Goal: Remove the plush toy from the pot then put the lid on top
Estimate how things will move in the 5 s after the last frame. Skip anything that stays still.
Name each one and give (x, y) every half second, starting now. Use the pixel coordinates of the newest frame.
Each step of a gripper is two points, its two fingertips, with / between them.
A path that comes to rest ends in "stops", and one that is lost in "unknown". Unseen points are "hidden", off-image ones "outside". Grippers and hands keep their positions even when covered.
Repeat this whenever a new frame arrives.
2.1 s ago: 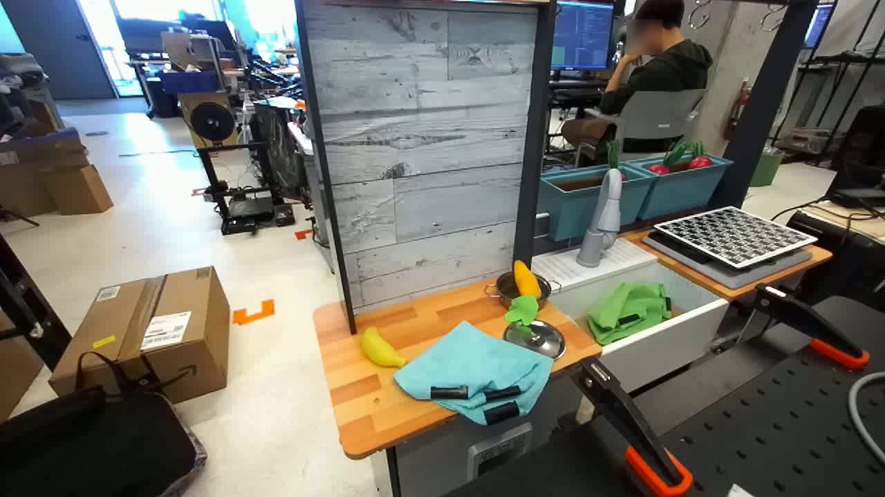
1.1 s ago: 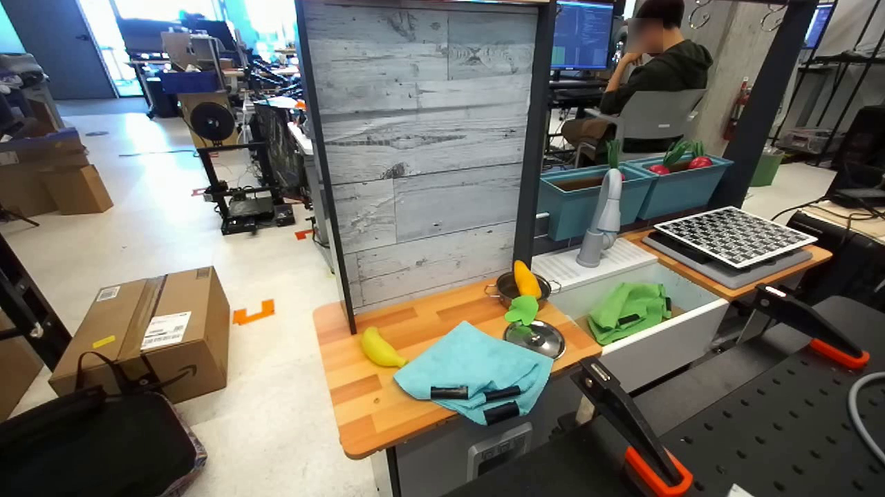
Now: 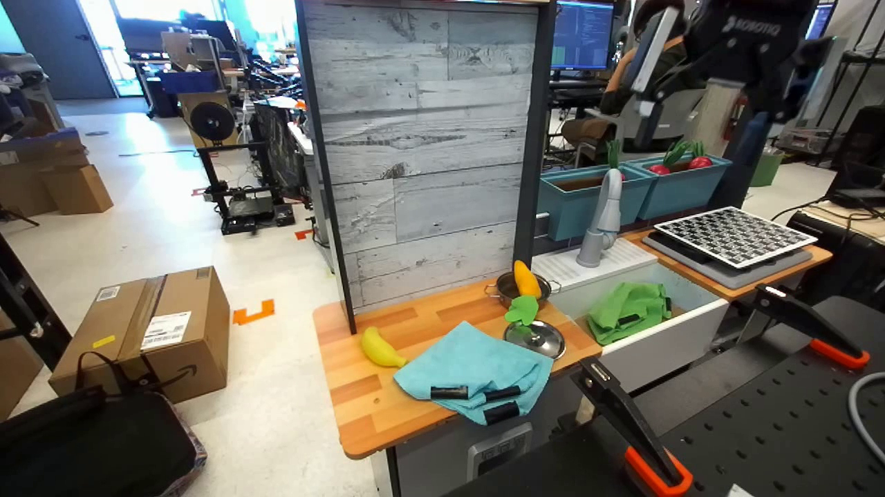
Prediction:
orange plush carrot: (524, 290) (524, 290) (524, 290) (525, 290) (539, 294) (541, 293) (541, 289) (538, 282) (503, 309) (472, 350) (474, 375)
gripper: (739, 164)/(646, 149) (648, 226)/(578, 212) (603, 268)/(549, 255) (577, 285)/(528, 273) (558, 291)/(528, 285) (543, 289)/(539, 288) (542, 289)/(539, 288) (550, 274)/(547, 274) (503, 301)/(500, 300) (476, 356)/(472, 356) (498, 366)/(464, 368)

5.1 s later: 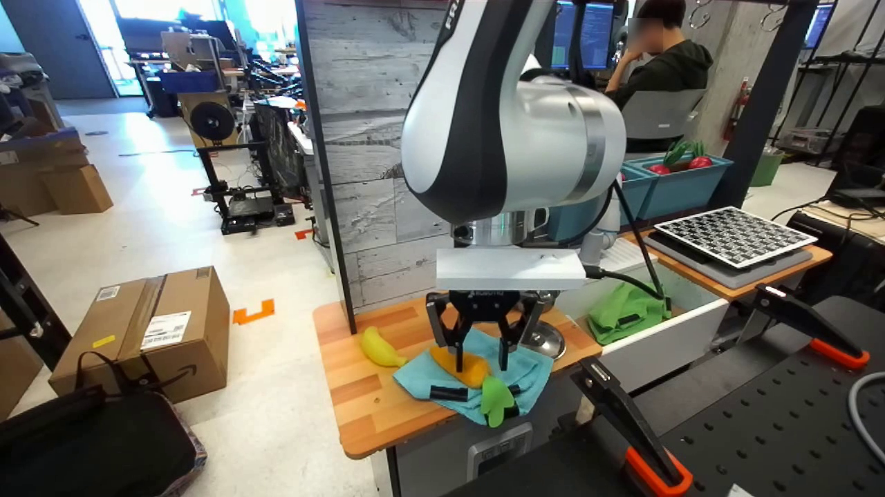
round silver lid: (534, 340) (534, 340) (534, 340) (534, 340) (534, 340) (536, 339) (546, 336) (556, 333) (561, 319) (555, 274) (549, 263)
gripper: (500, 365)/(462, 367) (536, 339)/(468, 342) (565, 300)/(502, 291) (579, 321)/(520, 308) (575, 339)/(520, 326) (548, 347)/(518, 341) (535, 339)/(524, 337) (557, 347)/(544, 345) (569, 317)/(556, 316) (562, 274)/(550, 272) (555, 262)/(544, 259)

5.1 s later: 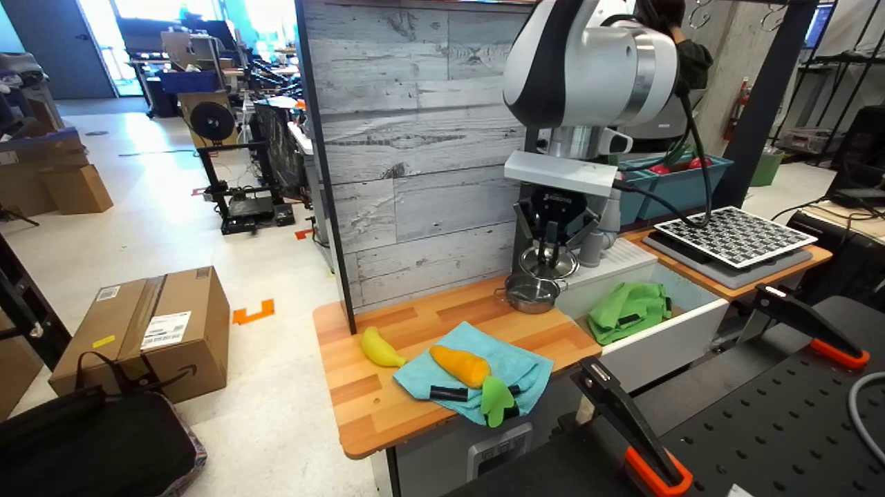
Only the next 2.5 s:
round silver lid: (548, 262) (537, 278) (533, 286) stops
gripper: (554, 263)/(543, 260) (542, 280)/(532, 277) (537, 287)/(527, 284) (541, 288)/(522, 282) (554, 288)/(511, 274) (566, 295)/(513, 283)

